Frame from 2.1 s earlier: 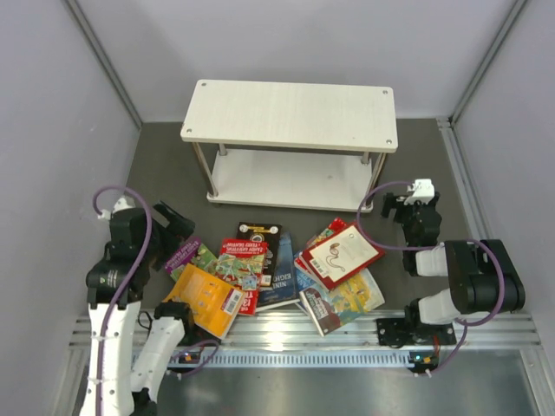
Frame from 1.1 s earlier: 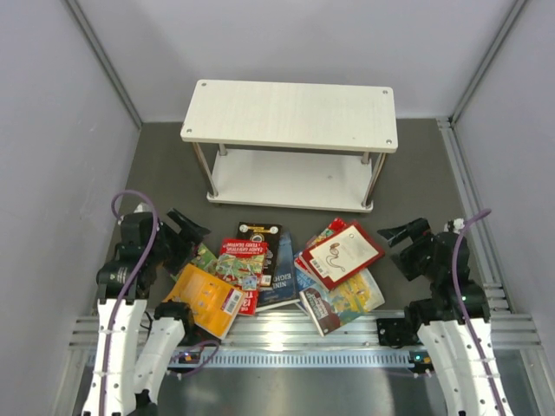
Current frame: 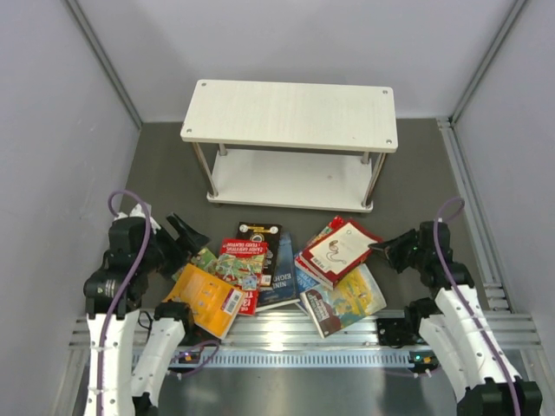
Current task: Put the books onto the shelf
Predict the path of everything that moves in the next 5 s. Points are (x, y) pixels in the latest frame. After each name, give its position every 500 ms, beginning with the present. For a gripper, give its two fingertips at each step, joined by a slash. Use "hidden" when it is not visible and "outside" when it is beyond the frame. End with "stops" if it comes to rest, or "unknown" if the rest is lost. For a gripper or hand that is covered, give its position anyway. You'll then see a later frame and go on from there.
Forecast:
cream book with red border: (339, 252) (327, 242) (311, 240) (307, 234) (305, 231) (306, 231) (304, 236) (307, 215) (322, 178) (331, 166) (345, 166)
white two-tier shelf: (290, 143) (290, 143) (290, 143) (290, 143) (290, 143) (290, 143) (290, 142) (293, 136) (295, 133) (296, 133) (303, 133)
robot's left gripper: (189, 258)/(209, 239) (211, 254)/(229, 239) (254, 241)/(273, 227) (277, 247)/(290, 235) (278, 253)/(290, 241) (282, 248)/(286, 243) (278, 249)/(280, 247) (292, 223)/(294, 221) (303, 193)/(305, 191) (320, 175)/(322, 173) (334, 182)/(336, 180)
robot's right gripper: (371, 249)/(372, 249) (356, 228)/(356, 229) (340, 222)/(341, 223) (337, 220)/(337, 221) (335, 220)/(335, 221) (338, 221)/(337, 222) (336, 211)/(339, 226) (334, 182)/(341, 197) (348, 205)/(355, 219) (355, 218)/(363, 230) (362, 217)/(373, 228)

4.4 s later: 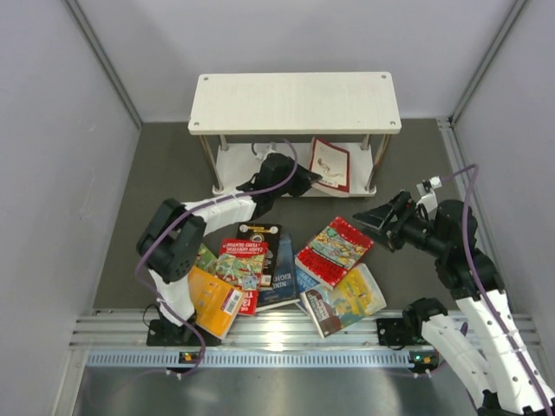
cream book with red border: (330, 166) (343, 166) (353, 169) stops
red book with cartoon band: (334, 251) (334, 251) (334, 251) (334, 251) (334, 251) (334, 251) (331, 249) (331, 242) (324, 231) (320, 231) (321, 226)
white two-tier shelf: (295, 133) (302, 133) (309, 134) stops
robot's left gripper: (317, 179)/(319, 177) (333, 181)/(335, 179) (342, 192)/(352, 182) (330, 202)/(346, 191) (303, 197)/(322, 187) (276, 217)/(295, 208) (261, 223)/(281, 214) (266, 240)/(284, 233) (289, 235)/(303, 226) (296, 240)/(301, 235) (298, 235)/(299, 234)
robot's right gripper: (354, 215)/(362, 228) (362, 217)/(373, 227) (361, 219)/(373, 230) (358, 226)/(370, 237) (353, 251)/(366, 265) (356, 256)/(370, 269) (356, 248)/(362, 254) (360, 230)/(361, 231) (355, 218)/(355, 219) (348, 215)/(348, 216) (350, 210)/(353, 222)

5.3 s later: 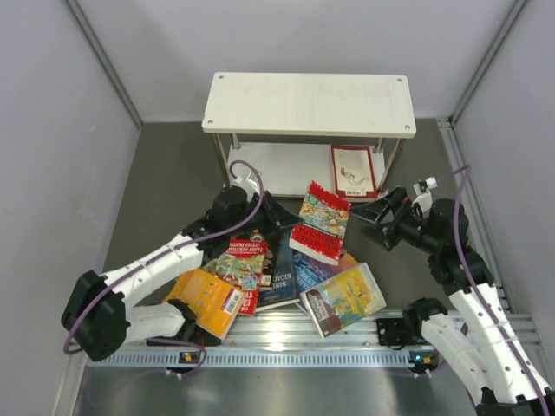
red book with cartoon band: (321, 223) (331, 199) (345, 176) (354, 166) (356, 168) stops
robot's left gripper: (300, 221)/(302, 220) (310, 198)/(311, 197) (331, 174)/(332, 173) (335, 169)/(336, 168) (333, 177)/(341, 168) (317, 169)/(326, 159) (310, 208)/(322, 204) (308, 265)/(321, 269) (311, 289)/(324, 297) (312, 291)/(325, 302) (312, 292)/(324, 304)
robot's right gripper: (350, 210)/(360, 228) (354, 225)/(367, 241) (357, 236)/(373, 249) (361, 231)/(381, 241) (359, 233)/(380, 244) (358, 238)/(379, 250) (355, 271)/(377, 288) (354, 279)/(375, 298) (353, 278)/(372, 297) stops

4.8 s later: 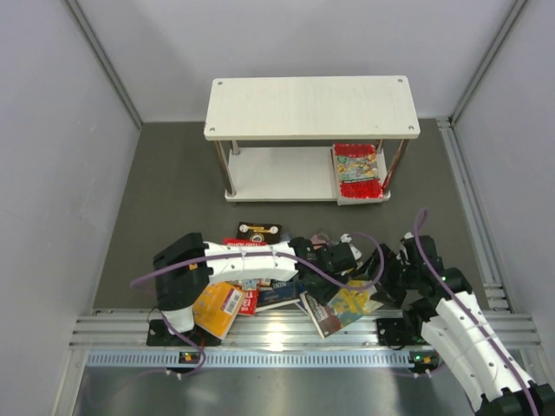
yellow, teal and brown book: (343, 300) (343, 300) (351, 304) (351, 303) (353, 304) (348, 293) (331, 253) (328, 204) (338, 177) (348, 171) (358, 165)
robot's left gripper: (312, 291)/(324, 304) (313, 293)/(324, 304) (326, 297)/(326, 297) (307, 285)/(331, 304) (325, 306)/(326, 307) (317, 304)/(321, 307) (309, 257)/(313, 258) (314, 214)/(318, 213) (323, 195)/(327, 192) (335, 196)/(337, 194) (347, 179)/(349, 177)
robot's right gripper: (351, 278)/(371, 297) (351, 277)/(370, 296) (359, 236)/(380, 252) (360, 245)/(383, 261) (364, 250)/(389, 265) (370, 230)/(396, 246) (379, 207)/(406, 224) (381, 210)/(407, 227) (380, 218)/(406, 234) (380, 231)/(407, 245) (381, 235)/(410, 248)

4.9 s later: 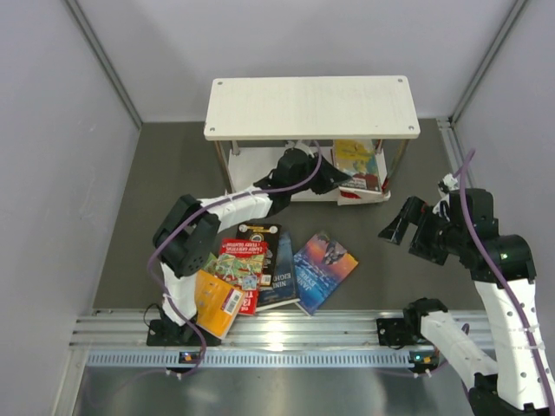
blue and orange Jane Eyre book: (323, 273) (323, 273) (323, 273) (323, 273) (323, 273) (323, 275) (323, 276) (321, 274) (322, 276) (323, 278) (329, 284)
black book with gold emblems: (257, 256) (257, 256) (257, 256) (257, 256) (256, 255) (256, 252) (254, 248) (252, 244) stops
robot's left gripper: (347, 179)/(349, 177) (347, 185)/(350, 182) (341, 181)/(351, 173) (327, 182)/(344, 167) (293, 210)/(316, 201) (292, 246)/(317, 248) (295, 246)/(320, 255) (294, 248)/(319, 258) (298, 240)/(322, 252) (307, 247)/(328, 253) (312, 258)/(312, 258)
robot's right gripper: (381, 235)/(410, 248) (381, 235)/(410, 248) (381, 238)/(411, 251) (379, 245)/(408, 258) (356, 266)/(377, 285) (345, 262)/(359, 285) (338, 254)/(351, 276) (338, 244)/(349, 265) (337, 245)/(350, 265) (338, 248)/(351, 267) (343, 254)/(358, 272)

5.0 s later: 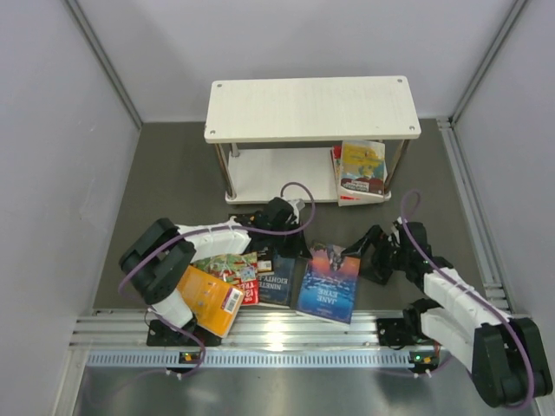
blue and orange Jane Eyre book: (329, 283) (336, 288) (338, 290) (326, 273) (325, 271) (327, 269) (328, 266) (327, 262) (328, 254) (331, 226) (335, 212)
robot's left gripper: (311, 258)/(311, 258) (321, 267)/(323, 267) (333, 278)/(333, 278) (326, 261)/(326, 261) (335, 256)/(335, 255) (336, 252)/(336, 252) (331, 237)/(331, 237) (326, 241)/(327, 233) (314, 256)/(326, 245) (308, 249)/(315, 235) (309, 241)/(311, 224)
robot's right gripper: (342, 253)/(358, 272) (346, 256)/(362, 275) (346, 259)/(363, 277) (343, 264)/(358, 282) (341, 257)/(347, 274) (339, 261)/(346, 278) (340, 256)/(343, 268) (341, 252)/(341, 255) (342, 255)/(342, 258) (343, 227)/(342, 230) (350, 214)/(347, 217)

